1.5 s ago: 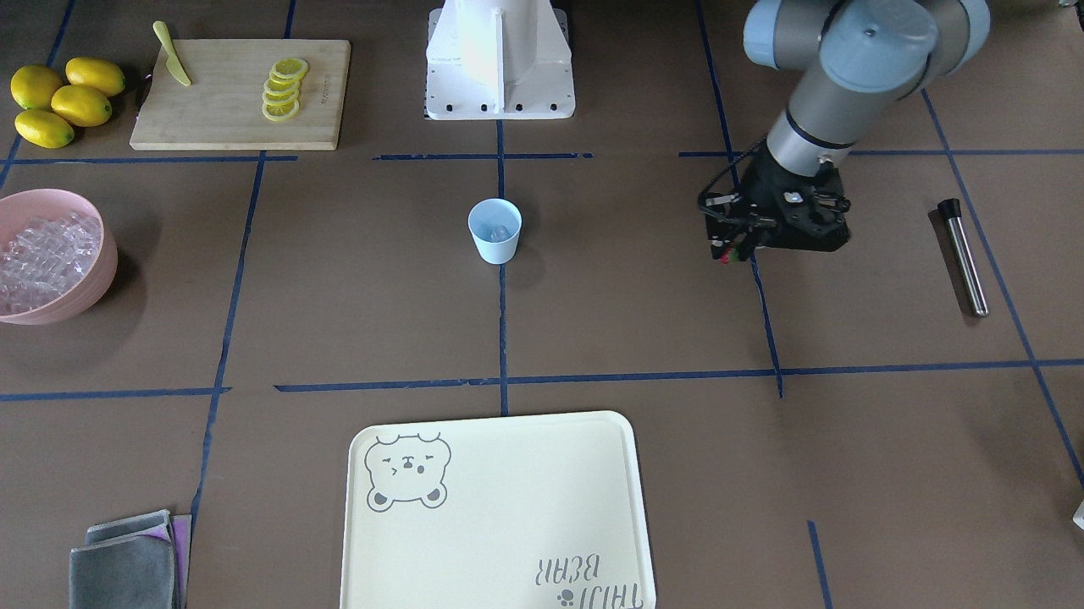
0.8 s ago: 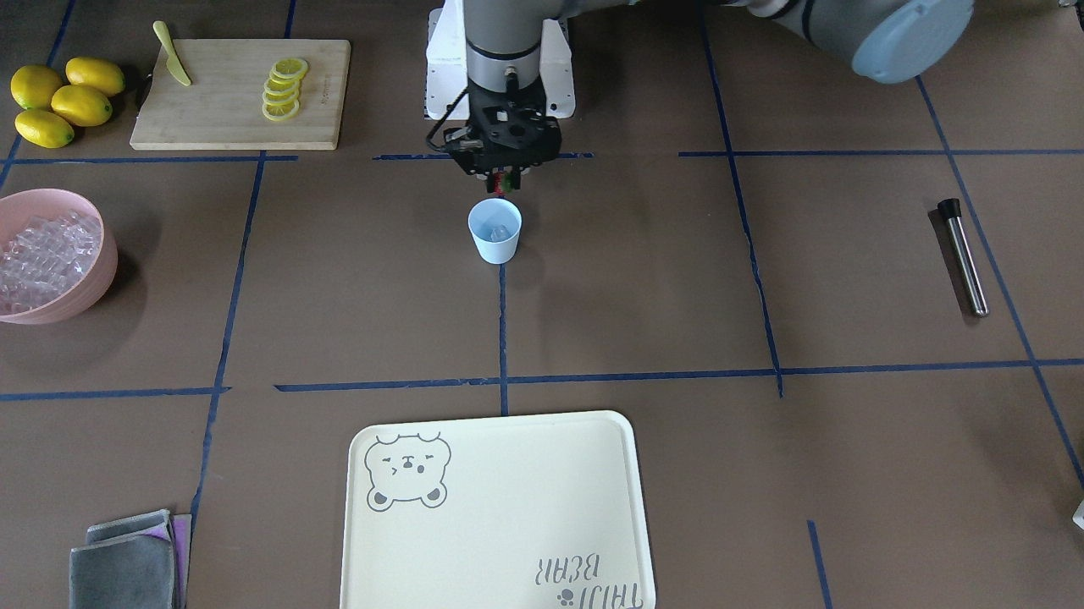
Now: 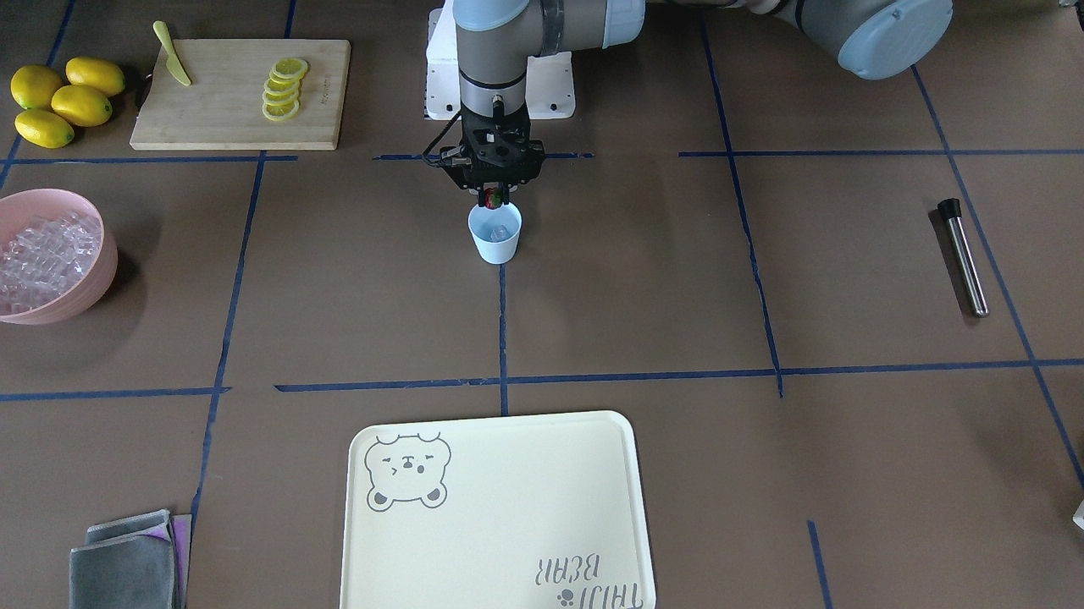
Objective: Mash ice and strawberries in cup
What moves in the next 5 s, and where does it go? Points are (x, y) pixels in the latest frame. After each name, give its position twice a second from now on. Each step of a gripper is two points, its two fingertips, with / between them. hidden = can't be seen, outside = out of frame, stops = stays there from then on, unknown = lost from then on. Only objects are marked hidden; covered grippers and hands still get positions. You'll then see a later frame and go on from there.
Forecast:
red strawberry: (491, 200) (492, 215) (493, 231) stops
robot's left gripper: (502, 196)/(482, 198) (508, 214)/(486, 216) (511, 211)/(484, 213) (532, 197)/(471, 198) (651, 212)/(588, 201) (856, 242)/(786, 226) (1055, 235)/(979, 222) outside/(1024, 244) outside/(1025, 283) (1024, 299)/(968, 291) (1004, 296)/(950, 287)

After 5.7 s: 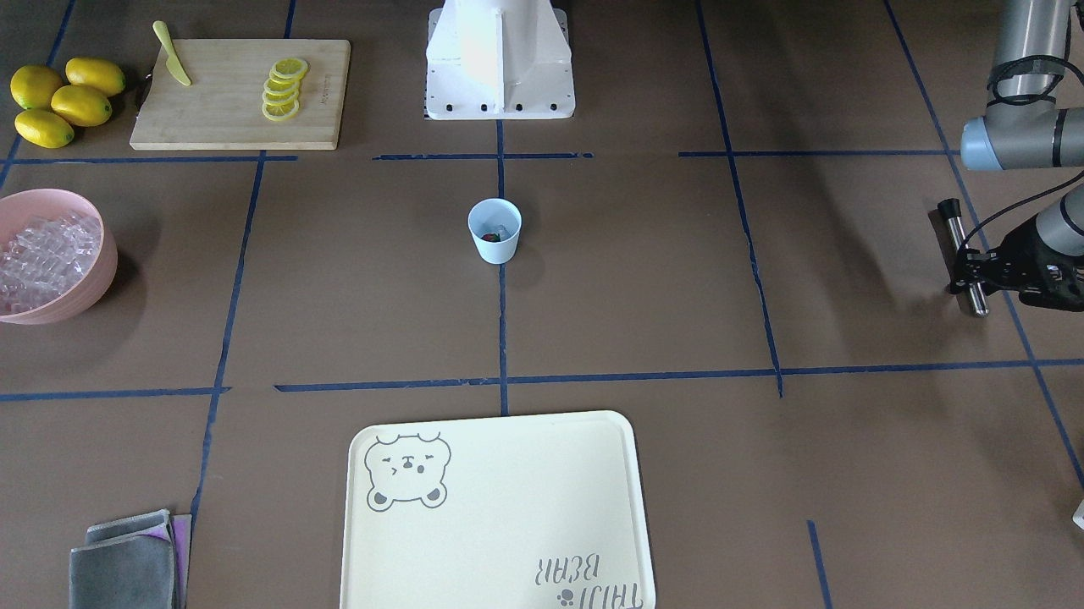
steel muddler with black tip: (964, 257) (929, 273) (893, 290) (819, 271) (704, 218) (590, 164) (525, 139) (494, 138) (487, 154) (484, 168) (480, 182)
robot's left gripper: (982, 294)/(949, 289) (960, 297)/(943, 293) (912, 323)/(893, 311) (800, 294)/(782, 274) (640, 207)/(628, 183) (552, 130)/(544, 107) (504, 108)/(499, 88) (481, 116)/(477, 99) (472, 134)/(467, 118) (467, 156)/(462, 140) (466, 167)/(460, 151)

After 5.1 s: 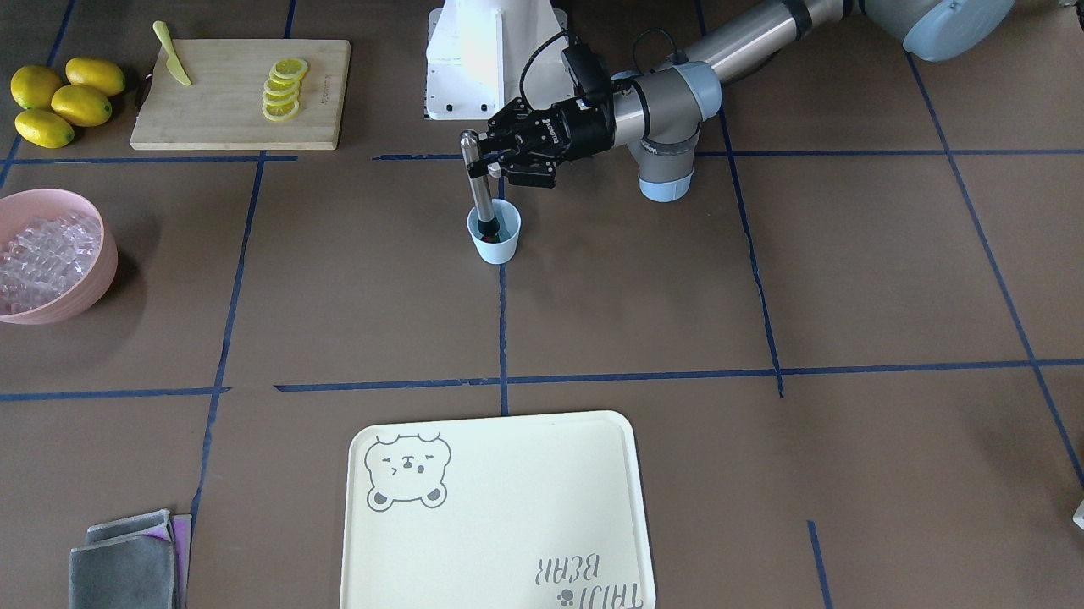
steel muddler with black tip: (479, 186) (473, 171) (466, 155) (459, 140) (519, 174) (628, 198) (776, 210) (885, 222) (913, 232) (942, 242) (946, 245)
robot's left gripper: (465, 165)/(459, 150) (457, 146)/(451, 129) (441, 125)/(431, 105) (452, 144)/(438, 125) (524, 190)/(506, 175) (666, 252)/(645, 243) (816, 263)/(793, 261) (919, 252)/(898, 254) (953, 275)/(934, 275) (961, 278)/(944, 278) (963, 279)/(945, 279)

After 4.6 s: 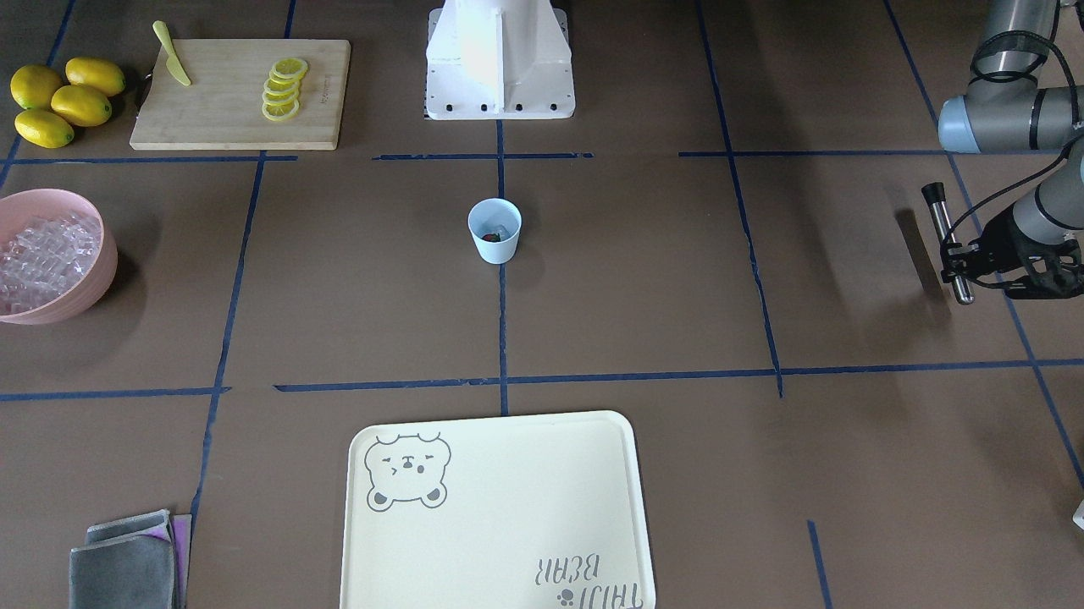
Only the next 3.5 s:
robot's left gripper: (962, 277)/(945, 277) (967, 280)/(943, 280) (1015, 282)/(959, 280) outside/(1052, 259) outside outside stops

